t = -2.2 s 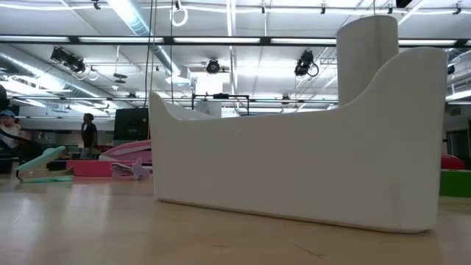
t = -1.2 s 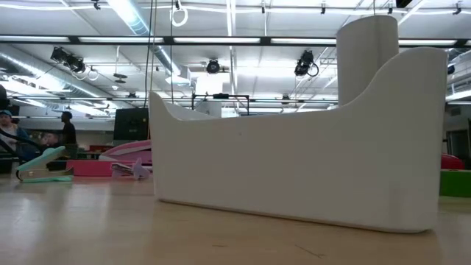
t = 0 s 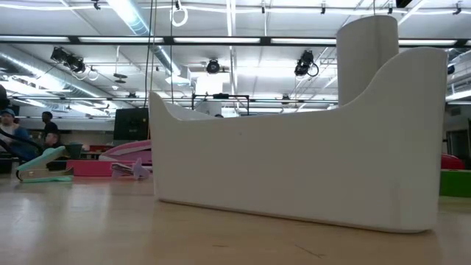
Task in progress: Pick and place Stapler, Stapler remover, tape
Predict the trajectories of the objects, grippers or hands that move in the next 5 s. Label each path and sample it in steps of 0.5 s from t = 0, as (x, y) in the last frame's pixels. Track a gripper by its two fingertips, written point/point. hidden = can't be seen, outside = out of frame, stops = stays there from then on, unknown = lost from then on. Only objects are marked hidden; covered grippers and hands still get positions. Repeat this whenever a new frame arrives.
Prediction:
robot's right gripper: outside outside outside outside outside (365, 34)/(363, 35) (362, 68)/(359, 72) (373, 104)/(364, 108) (375, 133)/(364, 135) (376, 156)/(364, 155) (374, 166)/(363, 164)

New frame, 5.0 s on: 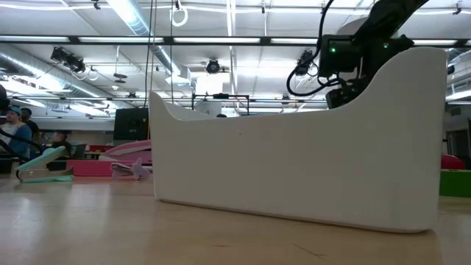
red stapler: (425, 165) (425, 165) (425, 165) (418, 160) (384, 136) (348, 107) (313, 84) (283, 80) (258, 77) (235, 77) (232, 78)
robot's right gripper: (374, 165)/(363, 164) (372, 166)/(363, 166) (372, 166)/(366, 166) (372, 166)/(366, 166) (369, 145)/(364, 146) (334, 94)/(331, 98) (297, 66)/(295, 72) (261, 55)/(263, 62) (244, 44)/(246, 52) (227, 48)/(227, 55) (233, 55)/(227, 53)

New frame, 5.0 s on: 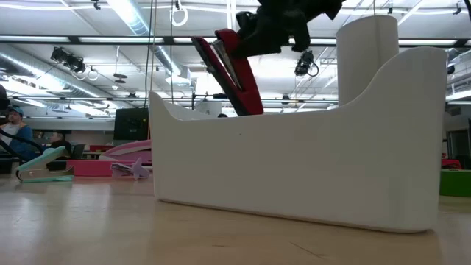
red stapler: (232, 78) (239, 97) (238, 116) (237, 129) (235, 131) (233, 132) stops
robot's right gripper: (233, 55)/(227, 53) (240, 78)/(233, 71) (239, 103)/(231, 95) (241, 112)/(230, 101) (242, 113)/(230, 99) (243, 97)/(228, 87) (251, 95)/(233, 85) (248, 93)/(229, 84) (240, 114)/(223, 106) (239, 116)/(222, 108) (236, 114)/(224, 109)

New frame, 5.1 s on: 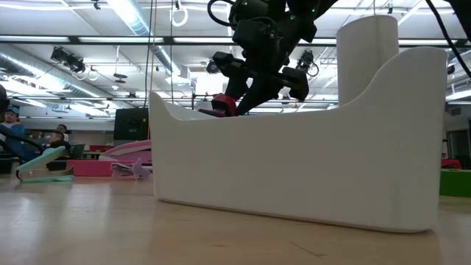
red stapler: (231, 132) (228, 134) (229, 133) (230, 132) (230, 132) (230, 132) (230, 132) (229, 132) (229, 132) (229, 128) (232, 117)
robot's right gripper: (235, 113)/(225, 109) (232, 112)/(228, 110) (234, 82)/(231, 81) (237, 72)/(234, 71) (246, 54)/(232, 55) (242, 80)/(222, 79) (234, 109)/(214, 104) (233, 115)/(212, 110) (230, 115)/(217, 112) (235, 110)/(222, 107) (240, 101)/(230, 98)

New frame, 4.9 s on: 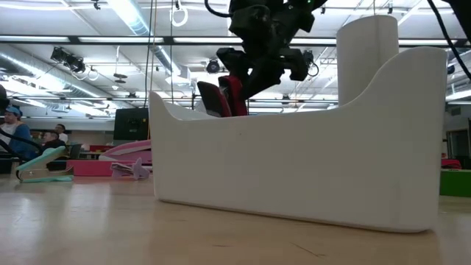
red stapler: (230, 115) (240, 126) (245, 133) (244, 143) (243, 144) (243, 144) (243, 144) stops
robot's right gripper: (238, 98)/(227, 96) (249, 108)/(239, 105) (259, 116)/(249, 113) (256, 114)/(244, 110) (256, 113)/(242, 108) (257, 106)/(242, 104) (249, 90)/(235, 89) (248, 90)/(235, 89) (248, 90)/(235, 89) (250, 82)/(237, 80) (276, 81)/(262, 81)

